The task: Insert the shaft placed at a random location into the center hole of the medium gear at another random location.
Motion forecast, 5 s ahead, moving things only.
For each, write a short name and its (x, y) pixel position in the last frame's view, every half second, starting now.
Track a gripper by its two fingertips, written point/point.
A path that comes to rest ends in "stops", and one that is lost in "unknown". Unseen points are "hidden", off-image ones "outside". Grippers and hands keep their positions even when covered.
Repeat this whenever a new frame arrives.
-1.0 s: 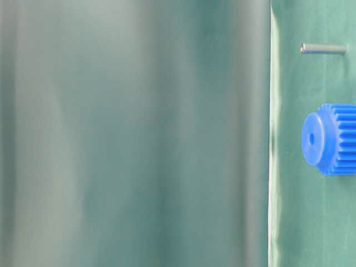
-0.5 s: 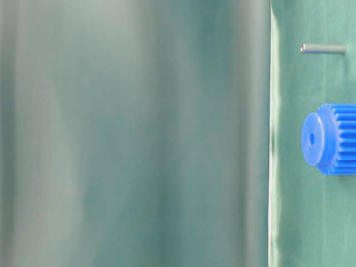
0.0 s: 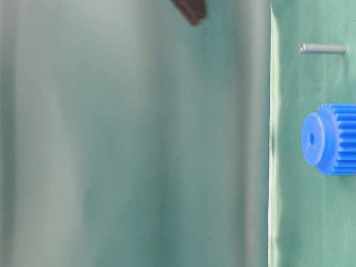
metal shaft: (323, 49) (323, 49) (323, 49) (323, 49) (307, 51) (293, 69) (281, 90) (269, 112) (275, 135) (277, 140) (299, 140)
black robot gripper: (202, 18)/(195, 24) (281, 43)/(265, 43) (314, 56)/(294, 53) (308, 57)/(300, 55) (288, 58)/(283, 56) (274, 75)/(270, 73) (262, 97)/(258, 95) (250, 119)/(246, 117) (255, 144)/(251, 140) (257, 149)/(254, 145) (278, 149)/(275, 145)

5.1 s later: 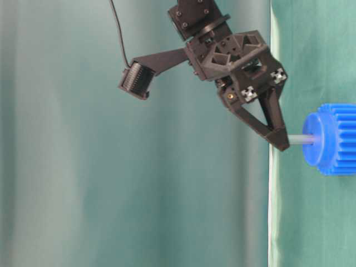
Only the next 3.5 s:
metal shaft: (304, 140) (321, 140) (327, 139) stops
black robot gripper: (284, 149)/(281, 145) (301, 149)/(298, 145) (309, 149)/(304, 145) (310, 152)/(299, 144) (300, 142)/(282, 132) (272, 110)/(258, 104) (244, 78)/(233, 76) (228, 59)/(219, 60)

